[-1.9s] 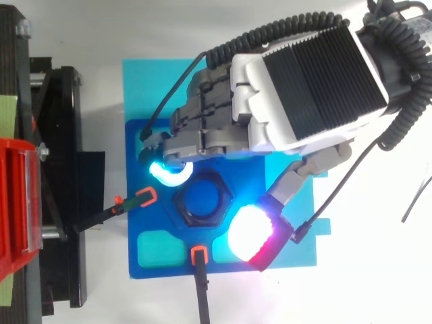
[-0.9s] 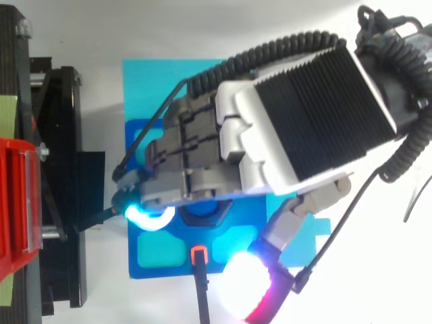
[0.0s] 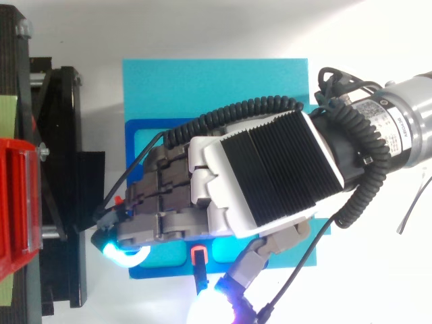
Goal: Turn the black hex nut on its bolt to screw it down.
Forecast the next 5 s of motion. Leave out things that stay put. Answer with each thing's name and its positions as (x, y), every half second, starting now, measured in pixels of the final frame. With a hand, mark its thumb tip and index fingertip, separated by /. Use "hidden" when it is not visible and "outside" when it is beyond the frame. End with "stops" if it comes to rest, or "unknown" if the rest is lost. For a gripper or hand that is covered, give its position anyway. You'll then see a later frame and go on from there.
five-fingered robot hand: (209, 315)/(128, 254) (220, 304)/(139, 249) (231, 294)/(151, 243) (235, 275)/(155, 222) (246, 254)/(162, 208) (251, 241)/(161, 197) (260, 222)/(169, 179) (267, 214)/(181, 170) (262, 236)/(153, 200) (232, 261)/(149, 229) (231, 261)/(151, 229)

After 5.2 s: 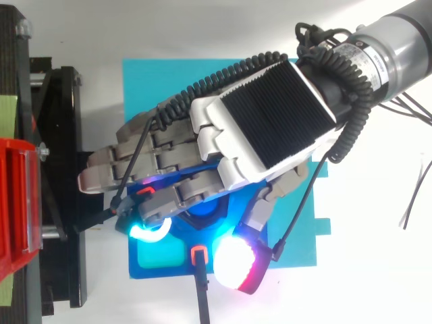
five-fingered robot hand: (230, 261)/(152, 229) (232, 252)/(152, 223) (235, 243)/(152, 217) (238, 231)/(156, 206) (242, 217)/(162, 192) (250, 215)/(165, 185) (258, 212)/(169, 178) (261, 215)/(169, 178) (258, 228)/(164, 191) (255, 240)/(160, 203) (254, 241)/(159, 205)

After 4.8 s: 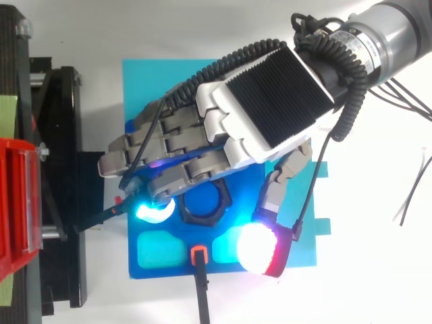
five-fingered robot hand: (253, 247)/(157, 211) (255, 233)/(161, 197) (258, 221)/(164, 186) (261, 213)/(168, 178) (266, 206)/(171, 171) (264, 214)/(167, 177) (253, 238)/(153, 199) (244, 256)/(144, 216) (245, 251)/(149, 212) (246, 245)/(155, 208) (245, 222)/(161, 192)

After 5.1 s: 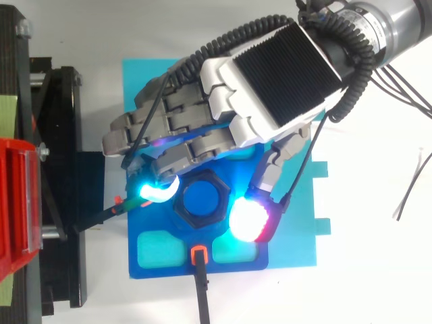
five-fingered robot hand: (245, 218)/(161, 190) (243, 209)/(165, 184) (244, 199)/(167, 174) (244, 194)/(169, 171) (244, 197)/(169, 175) (244, 198)/(170, 176) (244, 198)/(170, 176) (256, 202)/(171, 173) (269, 205)/(173, 171) (273, 196)/(175, 163) (277, 190)/(174, 158)

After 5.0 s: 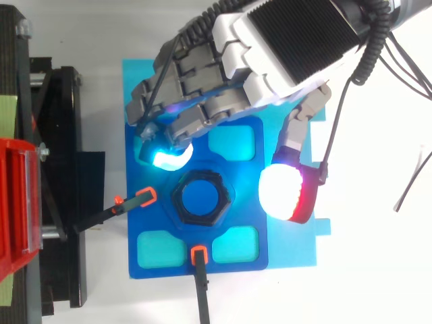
five-fingered robot hand: (277, 190)/(174, 158) (262, 230)/(157, 192) (246, 249)/(147, 210) (243, 251)/(142, 216) (246, 244)/(143, 213) (251, 234)/(152, 202) (255, 223)/(158, 191) (257, 213)/(161, 180) (262, 200)/(167, 170) (269, 185)/(174, 155) (252, 209)/(164, 180)

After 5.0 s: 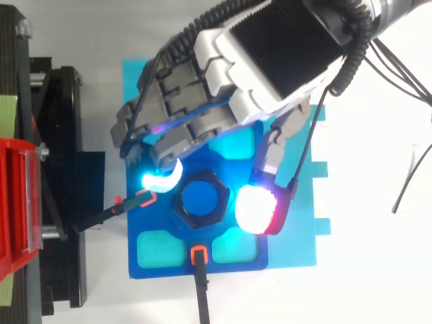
five-fingered robot hand: (252, 209)/(164, 180) (229, 239)/(148, 219) (236, 235)/(151, 211) (242, 229)/(149, 205) (244, 220)/(149, 200) (241, 212)/(158, 196) (242, 206)/(160, 191) (242, 204)/(161, 188) (244, 206)/(154, 192) outside outside

